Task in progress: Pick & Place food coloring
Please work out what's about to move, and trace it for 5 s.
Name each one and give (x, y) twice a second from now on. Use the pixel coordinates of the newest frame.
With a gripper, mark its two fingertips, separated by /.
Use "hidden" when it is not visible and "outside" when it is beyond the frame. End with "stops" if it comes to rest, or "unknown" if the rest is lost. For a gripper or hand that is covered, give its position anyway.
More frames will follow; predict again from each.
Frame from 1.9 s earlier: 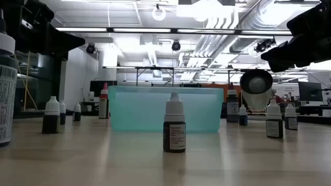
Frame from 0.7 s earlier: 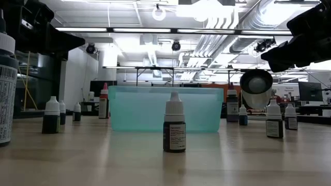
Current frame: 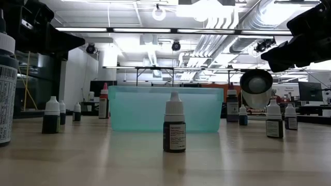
robot's left gripper: (84, 44)/(84, 44) (84, 44)/(84, 44) (84, 43)/(84, 43) (83, 22)/(83, 22) outside outside outside outside outside outside (114, 19)/(117, 15)

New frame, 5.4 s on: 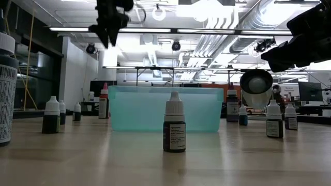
tall red-capped food coloring bottle: (103, 102) (103, 102) (103, 102) (103, 102) (104, 100) (106, 96) (108, 91) (125, 65) (133, 57) (139, 70) (144, 89)
robot's left gripper: (105, 48)/(111, 46) (102, 75)/(109, 74) (99, 85)/(107, 86) (101, 91)/(109, 92) (100, 91)/(108, 92) (102, 91)/(106, 91) (106, 77)/(110, 77) (122, 52)/(126, 50) (129, 41)/(132, 38) (137, 64)/(139, 62) (142, 80)/(144, 79)

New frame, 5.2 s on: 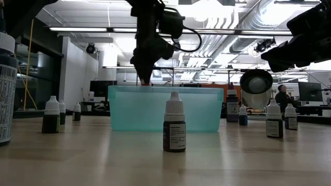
tall red-capped food coloring bottle: (146, 96) hidden hidden hidden (141, 100) stops
robot's left gripper: (143, 83)/(145, 82) (139, 89)/(141, 89) (139, 90)/(143, 90) (136, 70)/(140, 68) (114, 44)/(117, 40) (86, 58)/(91, 58) (74, 92)/(79, 93) (76, 103)/(82, 104) (75, 105)/(79, 106) (77, 109)/(80, 110) (75, 109)/(78, 110)

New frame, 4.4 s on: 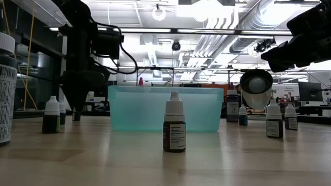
small white-capped dropper bottle: (77, 112) (77, 112) (87, 88) (98, 63) (113, 45) (125, 70) (133, 96) (133, 109) (133, 114) stops
robot's left gripper: (76, 109)/(80, 110) (76, 109)/(79, 110) (78, 105)/(79, 105) (93, 67)/(94, 66) (111, 43)/(112, 42) (126, 63)/(127, 62) (132, 89)/(134, 88) (134, 101)/(137, 100) (129, 107)/(132, 107) (125, 106)/(136, 106) (143, 78)/(152, 76)

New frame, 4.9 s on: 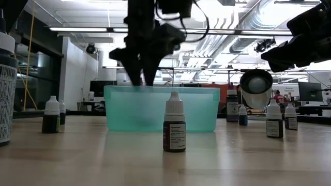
small white-capped dropper bottle: (62, 113) (62, 113) (62, 113) (62, 113) (62, 113) (62, 113) (62, 113) (62, 113) (62, 113) (84, 95) (107, 76)
robot's left gripper: (137, 88)/(148, 86) (142, 42)/(149, 40) (108, 46)/(114, 43) (64, 82)/(71, 80) (57, 97)/(64, 97) (60, 104)/(65, 104) (62, 104)/(65, 104) (61, 106)/(61, 107) (62, 111)/(63, 111) (64, 107)/(64, 107) (103, 68)/(103, 67)

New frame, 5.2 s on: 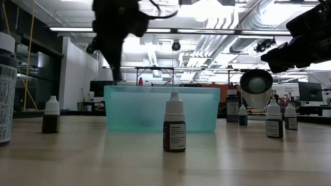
small white-capped dropper bottle: (116, 69) (129, 84) (135, 98) (137, 109) (138, 114) stops
robot's left gripper: (116, 70)/(117, 68) (132, 83)/(134, 82) (134, 97)/(137, 97) (138, 112)/(141, 112) (131, 112)/(142, 113) (143, 80)/(153, 79) (123, 41)/(129, 38) (61, 58)/(64, 52) (55, 75)/(54, 70) (55, 90)/(50, 87) (57, 106)/(51, 105)

